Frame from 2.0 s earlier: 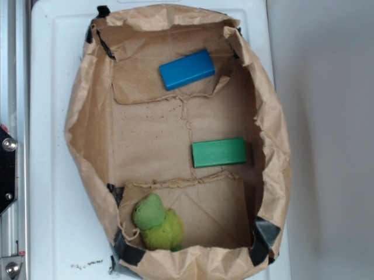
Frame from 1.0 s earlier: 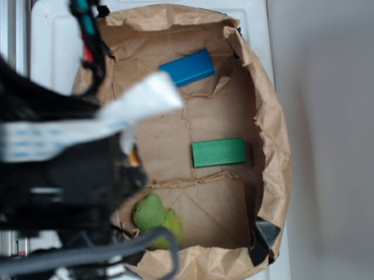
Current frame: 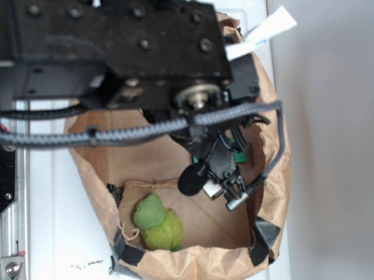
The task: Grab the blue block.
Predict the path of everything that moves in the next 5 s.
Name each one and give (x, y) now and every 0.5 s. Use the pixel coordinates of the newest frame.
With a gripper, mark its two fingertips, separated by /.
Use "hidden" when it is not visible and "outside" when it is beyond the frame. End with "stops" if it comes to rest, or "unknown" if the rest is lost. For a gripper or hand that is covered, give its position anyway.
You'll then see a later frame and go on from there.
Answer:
black robot gripper: (181, 135)/(216, 184) (203, 124)/(232, 169) (212, 111)/(235, 146) (198, 88)/(230, 126) (207, 76)/(235, 110) (212, 71)/(237, 102) (193, 66)/(224, 106) (176, 56)/(208, 99) (171, 51)/(203, 96) (171, 46)/(202, 91) (172, 38)/(202, 82)

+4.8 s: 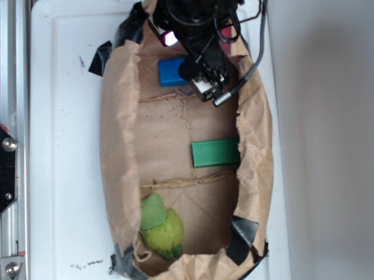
blue block: (185, 71) (185, 70) (185, 70) (185, 70) (185, 70) (185, 67) (185, 66) (185, 65) (182, 65) stops
black robot gripper: (171, 40)/(202, 85) (173, 33)/(201, 76) (179, 37)/(204, 77) (183, 43)/(206, 81) (182, 49)/(202, 85) (178, 50)/(194, 86) (179, 52)/(192, 83) (179, 53)/(192, 81) (160, 47)/(169, 72) (121, 42)/(126, 66) (99, 40)/(105, 66)

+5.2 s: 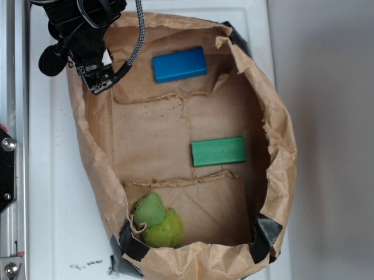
blue block: (180, 65) (180, 65) (180, 66) (184, 66) (196, 65) (204, 64) stops
black robot gripper: (93, 40)/(100, 65) (121, 46)/(135, 83) (136, 65)/(153, 108) (149, 66)/(168, 108) (166, 62)/(183, 101) (176, 59)/(192, 98) (187, 57)/(202, 95) (191, 56)/(206, 94) (191, 56)/(206, 93) (190, 56)/(201, 93) (189, 56)/(200, 93)

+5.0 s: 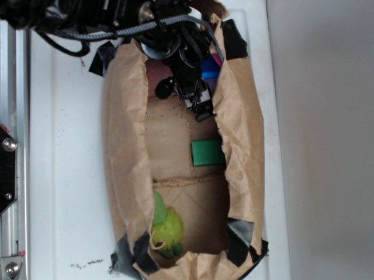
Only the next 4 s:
blue block: (204, 66) (205, 66) (206, 66) (206, 66) (197, 65) (173, 63) (148, 58) (143, 66) (137, 73)
black robot gripper: (189, 56)/(200, 93) (193, 56)/(203, 92) (199, 55)/(207, 85) (201, 54)/(208, 82) (189, 52)/(196, 82) (160, 48)/(167, 81) (131, 42)/(139, 79) (122, 47)/(130, 90) (113, 51)/(120, 101)

